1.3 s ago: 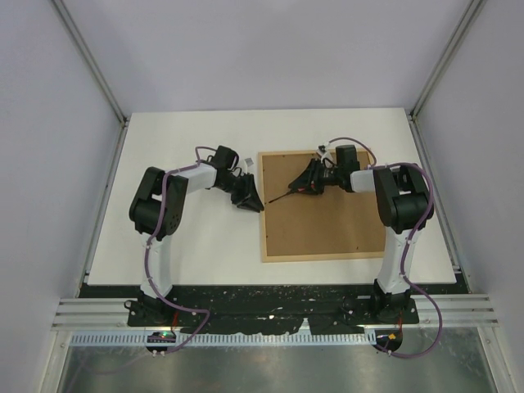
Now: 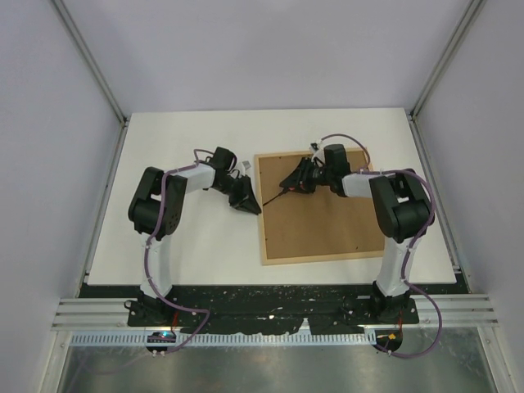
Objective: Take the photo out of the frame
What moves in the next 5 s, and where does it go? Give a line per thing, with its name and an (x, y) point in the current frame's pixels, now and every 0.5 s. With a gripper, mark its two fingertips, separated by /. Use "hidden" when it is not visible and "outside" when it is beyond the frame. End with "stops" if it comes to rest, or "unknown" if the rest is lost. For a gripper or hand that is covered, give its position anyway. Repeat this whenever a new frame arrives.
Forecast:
red-handled screwdriver: (283, 192) (281, 183) (278, 173) (275, 163) (275, 162) (274, 162) (275, 163) (275, 165) (266, 166) (268, 164) (364, 155)
robot's left gripper: (260, 213)/(261, 212) (256, 215)/(260, 213) (245, 169)/(253, 166) (247, 186)/(255, 183) (252, 186)/(256, 184) (252, 187)/(256, 186) (255, 188)/(257, 187) (254, 191)/(256, 190) (253, 193)/(255, 192) (252, 195)/(258, 193) (254, 189)/(263, 185)
robot's right gripper: (279, 186)/(282, 189) (265, 184)/(271, 185) (281, 142)/(285, 144) (273, 156)/(276, 158) (272, 155)/(275, 157) (272, 155)/(275, 158) (272, 155)/(275, 158) (273, 161)/(275, 164) (258, 159)/(263, 161) (258, 161)/(263, 162) (358, 144)/(363, 146)

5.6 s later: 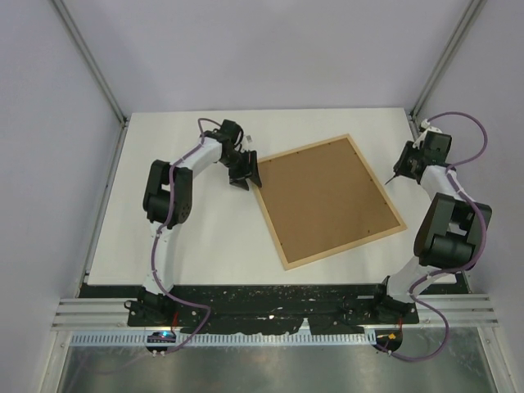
wooden picture frame: (323, 196) (313, 199) (309, 200) (310, 200) (312, 200) (313, 201) (315, 201) (316, 202) (317, 203) stops
red-handled screwdriver: (399, 173) (391, 188) (385, 198) (381, 204) (376, 210) (371, 216) (370, 226) (371, 236) stops
robot's left gripper: (249, 189)/(261, 185) (249, 177)/(263, 174) (241, 178)/(257, 176) (232, 174)/(248, 174) (239, 176)/(253, 176) (246, 179)/(256, 179) (250, 184)/(260, 184) stops
robot's right gripper: (396, 168)/(402, 170) (386, 184)/(392, 185) (378, 193)/(385, 194) (377, 195)/(383, 195) (371, 200)/(377, 200) (364, 210)/(370, 209) (363, 224)/(368, 221) (363, 233)/(367, 229) (363, 230)/(367, 225) (364, 221)/(368, 217) (364, 237)/(367, 232)

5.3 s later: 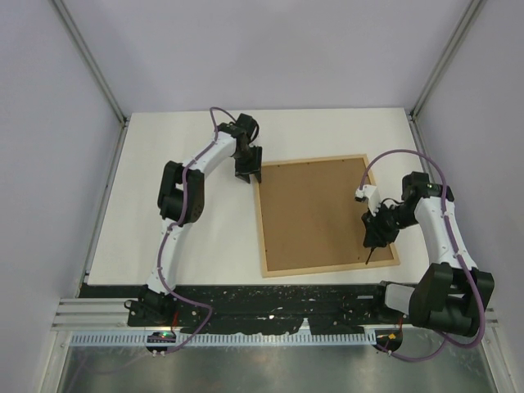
red-handled screwdriver: (374, 246) (372, 247) (370, 246) (366, 229) (361, 214) (359, 209) (356, 211) (355, 212) stops
robot's left gripper: (250, 181)/(260, 181) (253, 182)/(261, 181) (258, 180)/(259, 180) (254, 182)/(267, 180) (251, 206)/(265, 204) (256, 210)/(268, 208) (258, 211)/(268, 211) (258, 212)/(266, 213) (262, 211)/(262, 211) (250, 206)/(265, 205) (244, 233)/(260, 236)
robot's right gripper: (364, 244)/(367, 240) (363, 243)/(365, 239) (361, 246)/(364, 241) (357, 230)/(360, 226) (352, 208)/(356, 205) (350, 203)/(355, 200) (348, 205)/(353, 202) stops

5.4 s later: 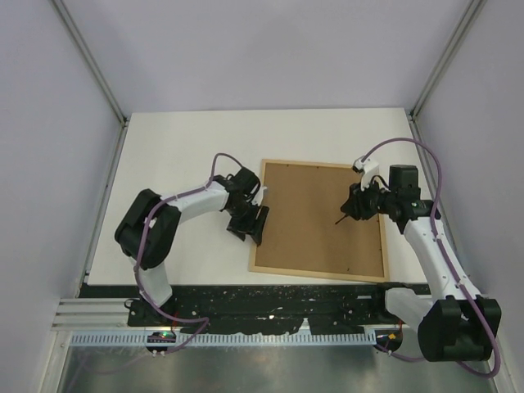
red-handled screwdriver: (350, 214) (346, 215) (346, 215) (346, 215) (345, 213) (343, 210) (342, 209) (342, 210) (344, 210) (345, 212) (361, 210)
robot's left gripper: (245, 239)/(260, 243) (249, 240)/(260, 243) (252, 240)/(260, 243) (253, 241)/(260, 243) (251, 239)/(257, 241) (252, 234)/(258, 236) (251, 242)/(260, 245) (253, 242)/(261, 245) (256, 243)/(257, 244) (256, 241)/(257, 241) (243, 210)/(260, 214)
robot's right gripper: (342, 208)/(347, 205) (338, 211)/(343, 207) (338, 210)/(343, 207) (338, 211)/(343, 207) (338, 209)/(343, 206) (334, 201)/(340, 199) (335, 201)/(340, 198) (334, 202)/(339, 199) (333, 203)/(338, 200) (332, 204)/(337, 201) (352, 200)/(358, 197)

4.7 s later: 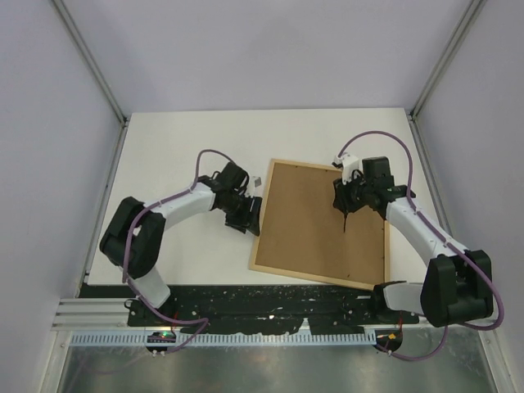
wooden picture frame: (324, 219) (324, 219) (328, 219) (335, 217) (334, 209) (326, 198) (315, 191) stops
red-handled screwdriver: (346, 212) (375, 209) (385, 208) (388, 197) (377, 175) (352, 156) (309, 152) (353, 135) (397, 203) (401, 218) (401, 222)
robot's left gripper: (246, 231)/(259, 233) (247, 193)/(264, 199) (257, 200)/(273, 213) (270, 208)/(280, 226) (281, 218)/(286, 238) (287, 240)/(290, 260) (294, 252)/(297, 272) (270, 181)/(283, 201) (245, 141)/(266, 159) (244, 150)/(265, 162) (252, 182)/(272, 191)
robot's right gripper: (335, 204)/(341, 201) (369, 200)/(375, 197) (375, 198)/(382, 196) (377, 187)/(383, 185) (367, 165)/(372, 162) (340, 145)/(345, 141) (292, 148)/(296, 144) (327, 125)/(332, 120) (376, 194)/(381, 190) (386, 215)/(391, 210) (385, 224)/(389, 220)

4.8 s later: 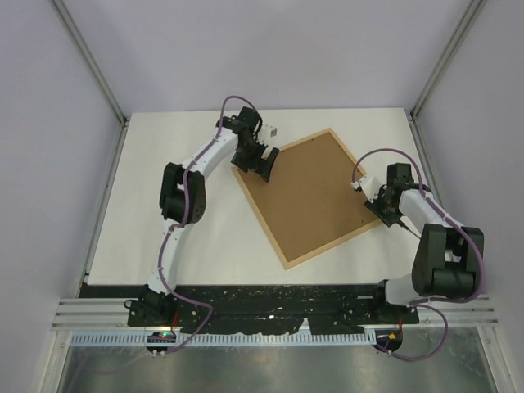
wooden picture frame: (311, 192) (310, 191) (305, 190) (296, 192) (289, 198) (286, 201) stops
red-handled screwdriver: (402, 223) (401, 221) (395, 199) (376, 180) (364, 175) (354, 174) (343, 171) (332, 170) (331, 170) (332, 170) (320, 168)
robot's left gripper: (249, 172)/(269, 181) (256, 190)/(276, 198) (261, 214)/(280, 227) (277, 240)/(292, 255) (284, 247)/(299, 261) (285, 246)/(301, 260) (272, 176)/(283, 200) (310, 180)/(313, 193) (323, 191)/(324, 201) (328, 198)/(329, 199) (314, 196)/(314, 197)
robot's right gripper: (385, 222)/(390, 218) (387, 223)/(392, 219) (387, 198)/(392, 195) (360, 173)/(364, 169) (352, 171)/(357, 167) (348, 170)/(353, 166) (351, 123)/(358, 119) (312, 148)/(313, 148) (316, 142)/(316, 142) (316, 143)/(316, 143) (321, 143)/(325, 140)

